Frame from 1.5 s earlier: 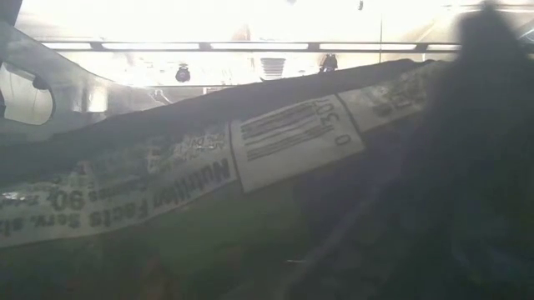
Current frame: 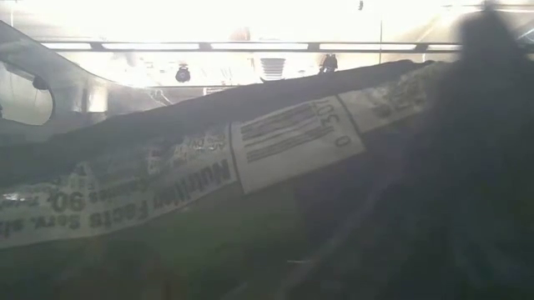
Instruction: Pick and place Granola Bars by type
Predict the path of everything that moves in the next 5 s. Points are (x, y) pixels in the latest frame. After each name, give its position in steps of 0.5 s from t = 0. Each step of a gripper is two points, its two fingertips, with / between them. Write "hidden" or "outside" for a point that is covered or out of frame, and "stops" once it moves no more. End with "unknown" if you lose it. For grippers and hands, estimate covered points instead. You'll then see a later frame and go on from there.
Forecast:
robot's right gripper: outside outside outside outside/(472, 1) (497, 45)/(499, 49) (530, 86)/(532, 88) (532, 92)/outside outside (529, 88)/outside (436, 43)/(438, 65) outside/(391, 24)

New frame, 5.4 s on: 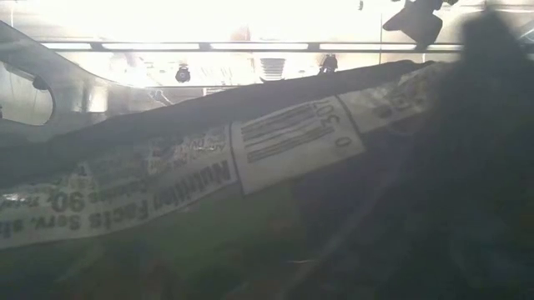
robot's right gripper: (390, 1)/(385, 27) (370, 37)/(366, 52) (355, 83)/(348, 91) (353, 99)/(345, 106) (351, 143)/(341, 148) (347, 164)/(335, 168) (345, 187)/(333, 189) (347, 205)/(335, 205) (343, 204)/(338, 204) (358, 180)/(355, 180) (381, 105)/(378, 106)

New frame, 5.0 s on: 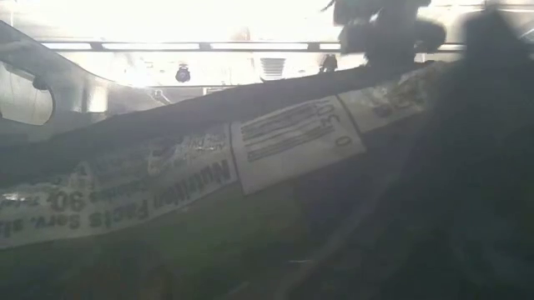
robot's right gripper: (379, 110)/(376, 112) (434, 65)/(430, 68) (474, 81)/(471, 84) outside outside outside outside (498, 106)/(502, 116) (385, 38)/(383, 54) outside/(356, 1) outside

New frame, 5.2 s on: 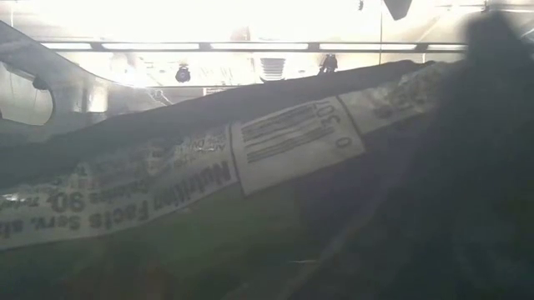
robot's left gripper: outside outside outside (187, 25)/outside (187, 56)/(208, 35) (169, 101)/(191, 96) (167, 152)/(194, 147) (192, 163)/(219, 156) (199, 183)/(224, 180) (199, 186)/(216, 185) (211, 193)/(232, 189)
robot's right gripper: outside outside/(353, 1) outside/(359, 12) (361, 1)/(361, 15) (367, 15)/(367, 28) (369, 26)/(368, 38) (370, 32)/(370, 44) stops

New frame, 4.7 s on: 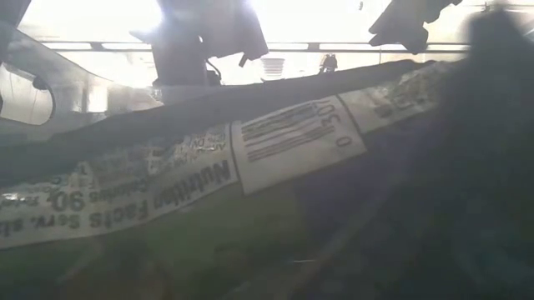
wrapped granola bar: hidden hidden hidden hidden (309, 72) (340, 48) (379, 36) (409, 41) (439, 46) (455, 54) (459, 60)
robot's left gripper: (202, 188)/(220, 187) (206, 195)/(227, 191) (197, 202)/(217, 199) (210, 194)/(221, 191) (242, 138)/(249, 135) (348, 30)/(355, 20) (365, 36)/(371, 27) (399, 31)/(404, 21) (449, 40)/(455, 29) (462, 50)/(468, 40) (468, 69)/(474, 60)
robot's right gripper: (369, 34)/(370, 44) (369, 35)/(370, 45) (369, 35)/(370, 45) (369, 35)/(370, 45) (369, 34)/(369, 44) outside outside outside stops

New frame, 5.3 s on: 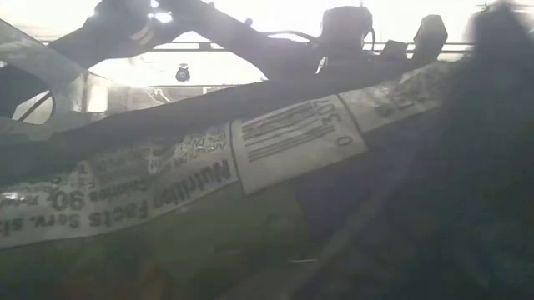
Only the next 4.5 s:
robot's left gripper: (470, 80)/(476, 71) (472, 78)/(478, 68) (485, 66)/(491, 55) (484, 62)/(490, 51) (485, 81)/(491, 71) outside outside outside outside outside

